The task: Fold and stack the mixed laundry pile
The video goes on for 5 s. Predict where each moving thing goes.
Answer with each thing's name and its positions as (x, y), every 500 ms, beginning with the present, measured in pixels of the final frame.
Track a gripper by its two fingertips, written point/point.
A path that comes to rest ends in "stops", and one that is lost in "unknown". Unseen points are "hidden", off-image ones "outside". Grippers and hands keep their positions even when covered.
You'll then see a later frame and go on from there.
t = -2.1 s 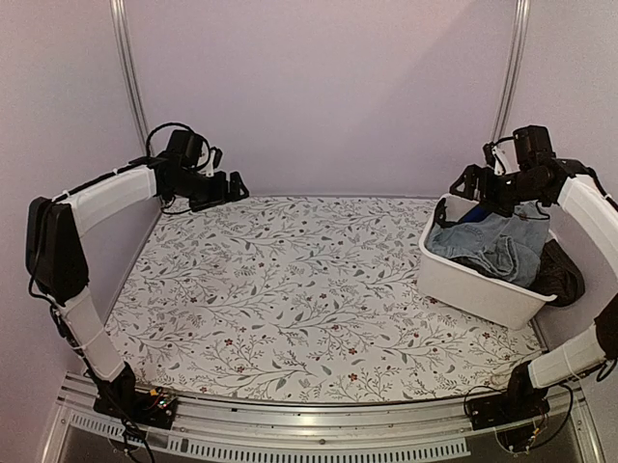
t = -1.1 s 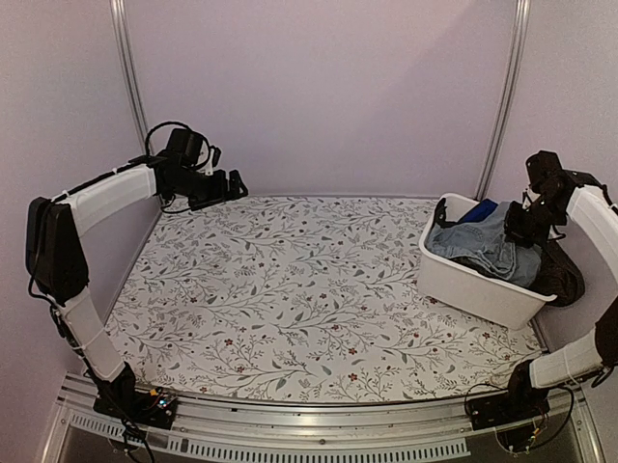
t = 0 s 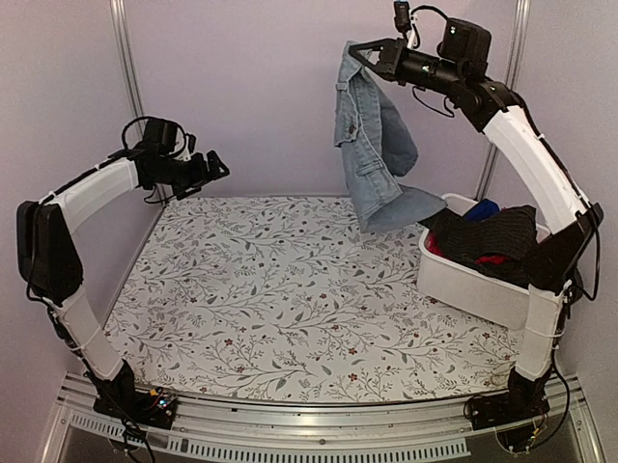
light blue denim skirt: (378, 152) (251, 224) (254, 261) (278, 281) (297, 297) (297, 297) (297, 295) (300, 246) (293, 198) (284, 217) (276, 258)
robot's left gripper: (200, 188)/(227, 172) (173, 186)/(196, 164) (182, 208)/(209, 191) (237, 251)/(258, 253) (250, 274)/(264, 279) (256, 275)/(265, 281) (260, 287)/(260, 287) (229, 184)/(230, 184) (194, 137)/(195, 137) (169, 103)/(170, 103) (172, 182)/(194, 177)
robot's right gripper: (349, 50)/(350, 51) (287, 94)/(288, 95) (340, 229)/(341, 229) (342, 215)/(343, 215) (343, 217)/(344, 217) (344, 219)/(345, 219) (345, 221)/(346, 221) (356, 177)/(358, 177) (366, 118)/(367, 118) (368, 93)/(369, 93) (338, 157)/(365, 156)

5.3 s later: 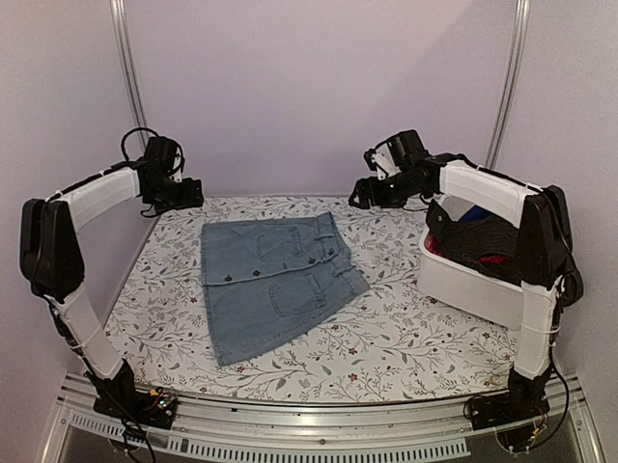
robot's left gripper: (175, 205)/(203, 201) (222, 241)/(243, 238) (230, 255)/(251, 253) (229, 257)/(250, 255) (227, 257)/(248, 255) (223, 260)/(243, 259) (221, 247)/(243, 246) (230, 278)/(251, 277) (240, 252)/(258, 250) (231, 273)/(250, 271) (236, 292)/(253, 287)
robot's right gripper: (348, 203)/(371, 202) (327, 255)/(343, 253) (342, 273)/(363, 272) (339, 278)/(360, 278) (342, 275)/(365, 272) (343, 279)/(347, 280) (355, 273)/(367, 274) (337, 302)/(346, 302) (333, 295)/(342, 296) (348, 290)/(357, 289) (352, 311)/(359, 311)

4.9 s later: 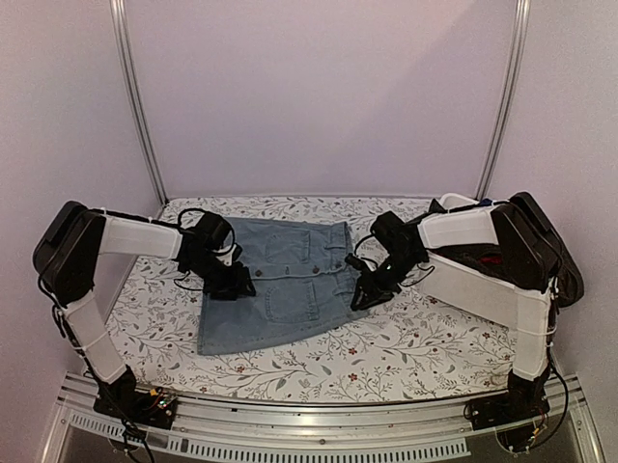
light blue denim skirt: (275, 283) (278, 279) (280, 277) (280, 277) (280, 277) (279, 277) (279, 280) (281, 280) (286, 273) (284, 274) (263, 292)
robot's left gripper: (235, 297)/(253, 293) (224, 284)/(243, 277) (199, 318)/(215, 303) (192, 344)/(204, 329) (198, 342)/(206, 333) (199, 339)/(201, 336) (195, 327)/(195, 327) (182, 290)/(182, 290) (212, 233)/(212, 233) (237, 257)/(237, 256) (199, 293)/(199, 292)
robot's right gripper: (353, 310)/(360, 309) (354, 297)/(363, 295) (372, 317)/(381, 315) (359, 313)/(372, 308) (349, 316)/(357, 301) (350, 336)/(355, 321) (351, 326)/(351, 325) (347, 344)/(348, 343) (348, 284)/(348, 284) (350, 292)/(351, 291) (319, 315)/(319, 314)

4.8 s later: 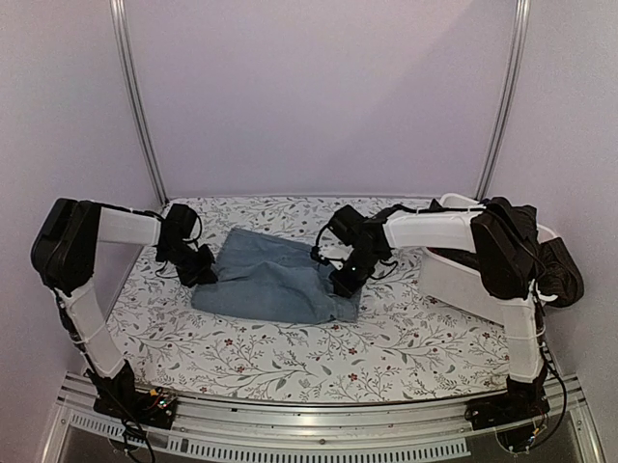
light blue denim skirt: (275, 281) (254, 300) (256, 295) (260, 290) (263, 289) (263, 289) (262, 288) (263, 283) (267, 276) (267, 276) (259, 275)
robot's left gripper: (214, 281)/(214, 281) (193, 261)/(193, 261) (203, 244)/(203, 243) (208, 244)/(209, 244) (212, 247)/(213, 246) (191, 231)/(217, 214) (235, 260)/(256, 249) (228, 242)/(249, 228) (245, 249)/(264, 236) (240, 292)/(256, 273) (202, 284)/(216, 262)
robot's right gripper: (336, 298)/(337, 297) (335, 317)/(335, 317) (343, 294)/(344, 294) (344, 288)/(345, 288) (343, 287)/(345, 285) (331, 259)/(350, 253) (314, 294)/(328, 292) (317, 282)/(333, 279) (304, 254)/(318, 253) (308, 304)/(319, 305) (316, 319)/(326, 319)

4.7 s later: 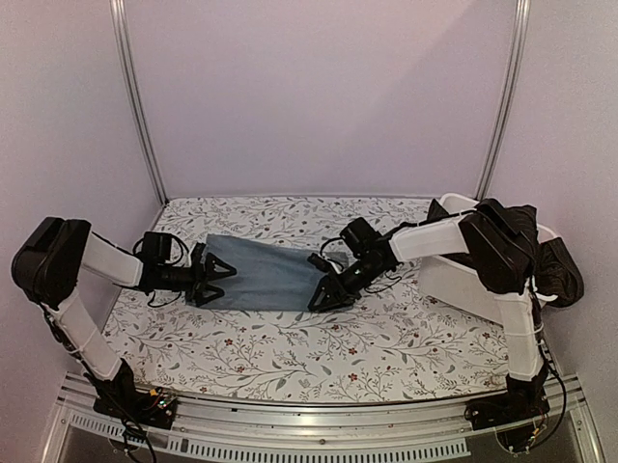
light blue denim skirt: (267, 276) (252, 275) (245, 275) (255, 280) (262, 285) (265, 287) (274, 283) (276, 278) stops
robot's left gripper: (221, 293)/(234, 272) (199, 246)/(218, 228) (212, 247)/(233, 233) (226, 243)/(247, 231) (263, 233)/(286, 225) (221, 263)/(245, 252) (244, 249)/(266, 240) (231, 231)/(259, 233) (242, 294)/(267, 328) (260, 313)/(275, 350) (266, 315)/(269, 322)
robot's right gripper: (314, 310)/(323, 310) (308, 267)/(317, 268) (301, 256)/(308, 256) (322, 283)/(326, 283) (311, 314)/(316, 310) (296, 274)/(302, 271) (315, 310)/(320, 308) (310, 277)/(318, 275) (286, 280)/(293, 280) (285, 298)/(291, 298) (288, 304)/(293, 302)

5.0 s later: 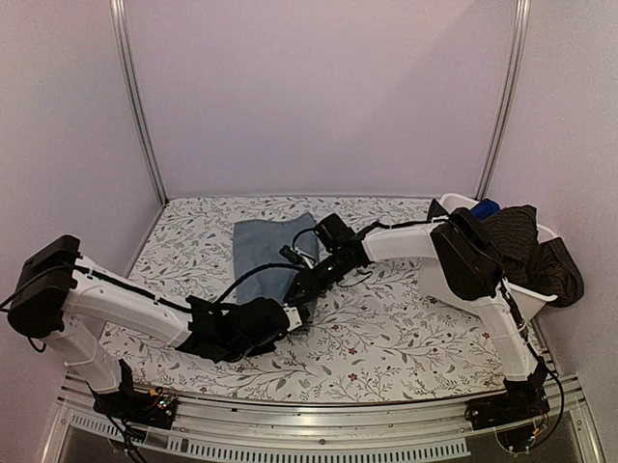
light blue denim skirt: (276, 278) (277, 281) (278, 283) (279, 287) (291, 301) (300, 307) (304, 310) (306, 310) (306, 304) stops
robot's left gripper: (266, 315)/(269, 322) (268, 321)/(273, 343) (273, 322)/(281, 351) (274, 327)/(275, 330) (282, 350)/(282, 352) (288, 316)/(289, 318) (283, 294)/(284, 296) (298, 288)/(299, 290) (292, 274)/(292, 275) (278, 244)/(289, 262) (254, 251)/(271, 262)
robot's right gripper: (288, 304)/(293, 302) (297, 312)/(302, 310) (298, 312)/(303, 310) (299, 315)/(304, 313) (303, 294)/(310, 292) (291, 321)/(297, 319) (295, 337)/(301, 333) (307, 248)/(318, 247) (308, 274)/(318, 273) (320, 252)/(335, 252) (329, 223)/(342, 224)

